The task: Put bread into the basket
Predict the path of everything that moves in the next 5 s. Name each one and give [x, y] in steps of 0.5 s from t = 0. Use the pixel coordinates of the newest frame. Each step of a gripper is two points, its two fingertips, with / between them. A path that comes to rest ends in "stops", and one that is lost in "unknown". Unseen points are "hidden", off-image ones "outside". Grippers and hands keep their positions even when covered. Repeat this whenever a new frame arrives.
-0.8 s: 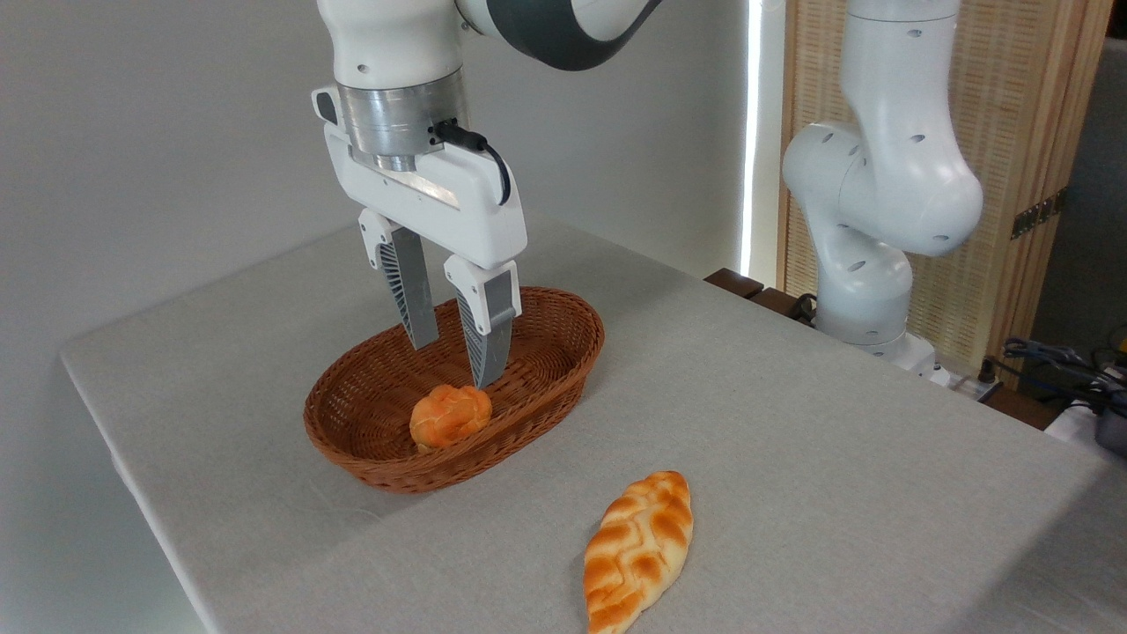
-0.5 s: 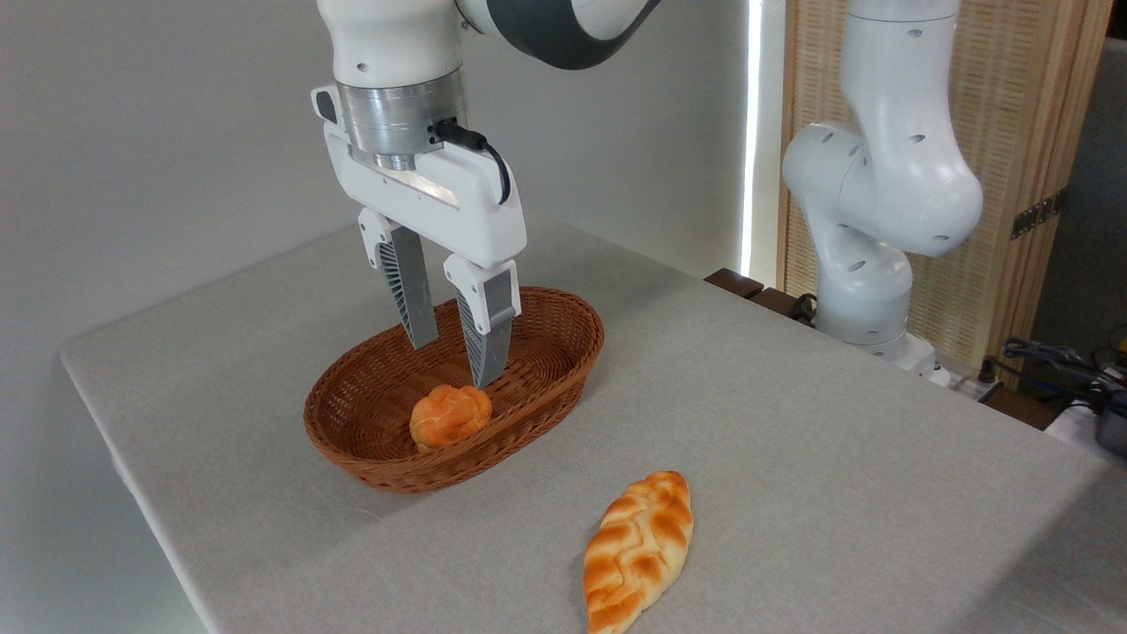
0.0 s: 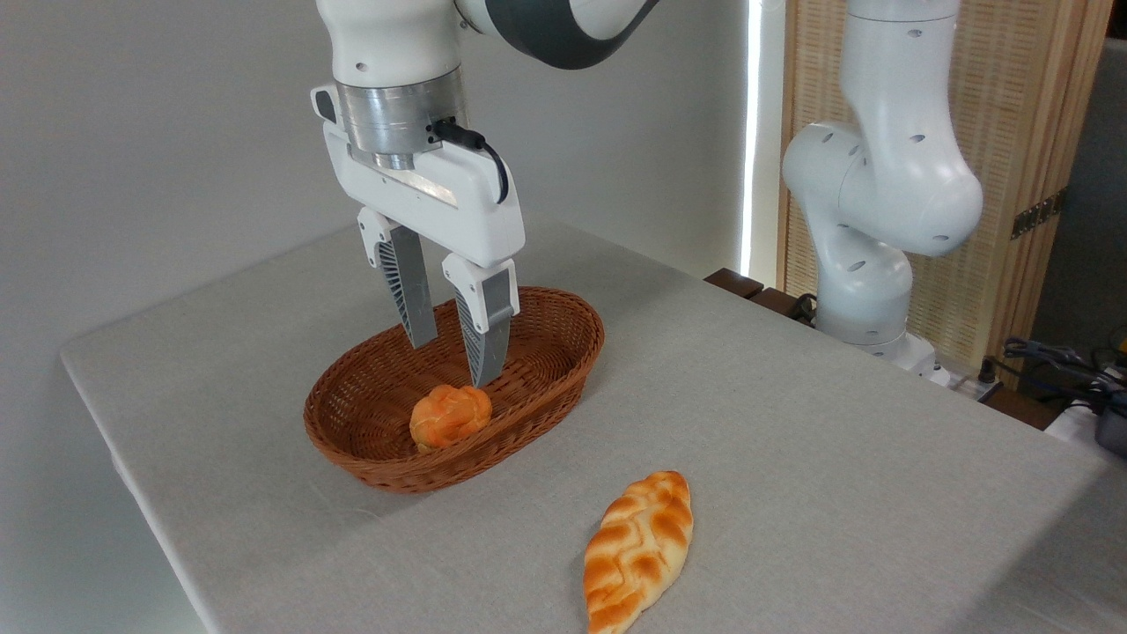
long braided bread: [637, 551] [637, 551] [637, 551] [637, 551] [637, 551] [637, 551] [637, 551] [637, 552] [635, 553] [593, 515] [497, 419]
robot gripper: [424, 343]/[486, 382] [423, 342]/[485, 381] [425, 343]/[486, 381] [450, 369]/[516, 410] [501, 415]/[569, 457] [558, 463]/[624, 506] [615, 511]/[680, 555] [618, 519]/[675, 558] [619, 521]/[666, 552] [580, 482]/[620, 510] [492, 392]/[518, 414]

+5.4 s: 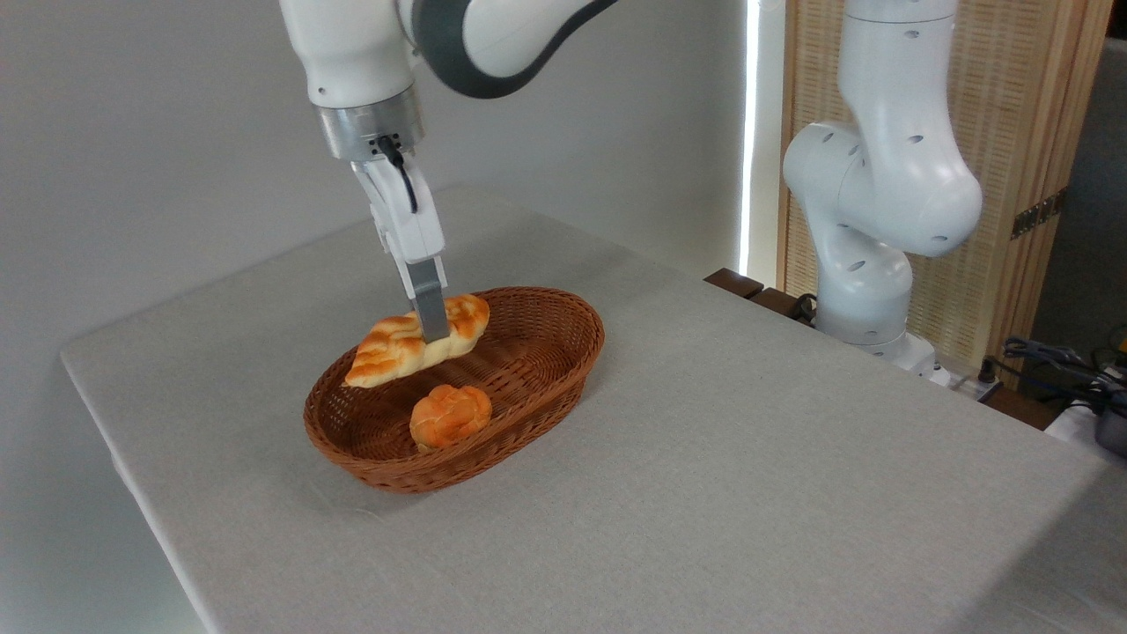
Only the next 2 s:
long braided bread: [419, 342] [432, 354] [431, 360] [423, 369] [426, 387]
robot gripper: [423, 321]/[437, 338] [439, 341]/[451, 357] [437, 340]/[453, 362] [417, 316]/[449, 358] [407, 306]/[454, 352]

